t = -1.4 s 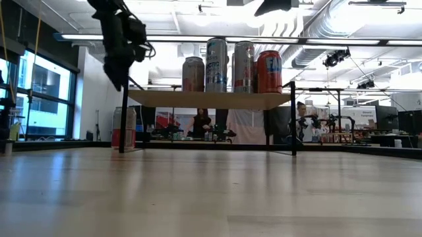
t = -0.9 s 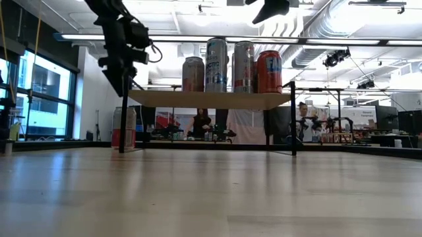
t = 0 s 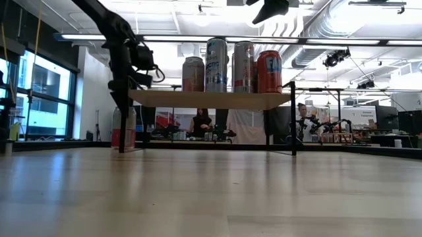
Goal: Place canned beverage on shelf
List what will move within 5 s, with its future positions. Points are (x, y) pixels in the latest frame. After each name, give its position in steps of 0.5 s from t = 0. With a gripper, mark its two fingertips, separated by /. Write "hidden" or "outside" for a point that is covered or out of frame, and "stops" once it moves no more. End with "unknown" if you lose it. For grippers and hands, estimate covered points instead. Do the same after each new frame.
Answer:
white and pink beverage can: (124, 128) (120, 118) (116, 108) (123, 67) (145, 33) (162, 42) (166, 57) (168, 64) stops
robot's left gripper: (130, 116)/(127, 116) (129, 120)/(126, 119) (119, 109)/(119, 111) (120, 60)/(127, 61) (139, 20)/(146, 12) (160, 39)/(166, 32) (165, 53)/(170, 47) (167, 60)/(173, 55) stops

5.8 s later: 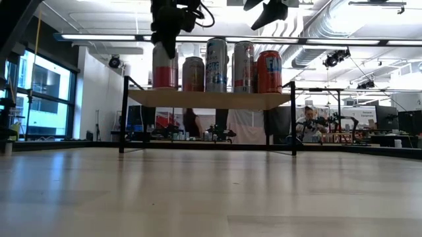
robot's left gripper: (166, 63)/(170, 58) (164, 65)/(168, 61) (161, 68)/(166, 63) (162, 68)/(168, 61) (162, 65)/(168, 58) (153, 38)/(162, 33) outside (158, 25)/(162, 4) (146, 53)/(152, 40) (158, 67)/(160, 55) (164, 79)/(167, 66)

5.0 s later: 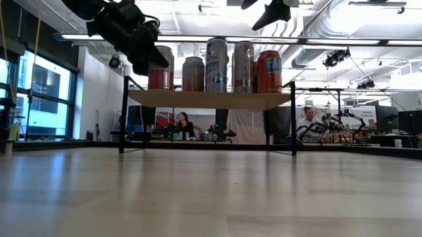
white and pink beverage can: (161, 69) (161, 69) (162, 61) (164, 61) (167, 68) (170, 67) stops
robot's left gripper: (164, 79)/(167, 66) (164, 73)/(166, 66) (163, 63)/(168, 54) (159, 62)/(172, 56) (162, 69)/(176, 65) (163, 69)/(179, 64) (167, 69)/(183, 62) (167, 69)/(188, 59) (170, 66)/(189, 58) (164, 48)/(181, 39) (167, 30)/(172, 7)

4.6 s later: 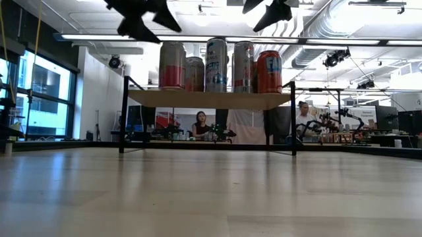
white and pink beverage can: (172, 66) (172, 66) (172, 66) (173, 65) (174, 65) (175, 65) (184, 56) (190, 61) (190, 64) (191, 68) (191, 68)
robot's left gripper: (162, 43)/(178, 33) (166, 33)/(170, 10) (170, 51)/(168, 32) (176, 61)/(171, 43) (182, 65)/(177, 48) (182, 62)/(181, 52) (185, 53)/(192, 43) (187, 57)/(198, 50) (188, 66)/(201, 60) (189, 66)/(203, 59) (186, 66)/(203, 57)

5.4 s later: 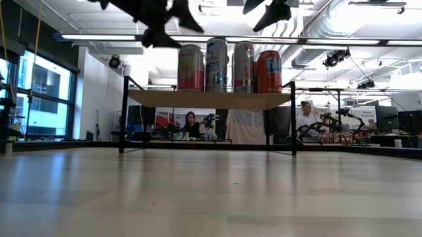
robot's left gripper: (184, 48)/(201, 34) (178, 8)/outside (184, 14)/outside (182, 21)/(184, 1) (185, 30)/(186, 21) (189, 47)/(189, 47) (191, 63)/(191, 63) (192, 66)/(192, 66) (191, 67)/(191, 67) (182, 6)/(182, 6) outside
robot's right gripper: (244, 16)/(254, 31) (247, 18)/(256, 33) (276, 31)/(281, 43) (279, 24)/(280, 33) (268, 24)/(268, 25) (270, 24)/(270, 24) (270, 28)/(270, 28) (270, 29)/(270, 29) (270, 30)/(270, 30) (266, 20)/(266, 20) outside

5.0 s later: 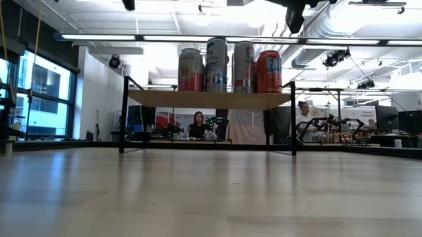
robot's left gripper: outside outside outside outside (104, 6)/(104, 6) (107, 17)/(107, 17) (108, 19)/(108, 19) (110, 45)/(110, 45) (108, 54)/(108, 54) stops
robot's right gripper: outside outside outside outside outside outside outside outside outside (326, 7)/(326, 7) (325, 34)/(325, 34)

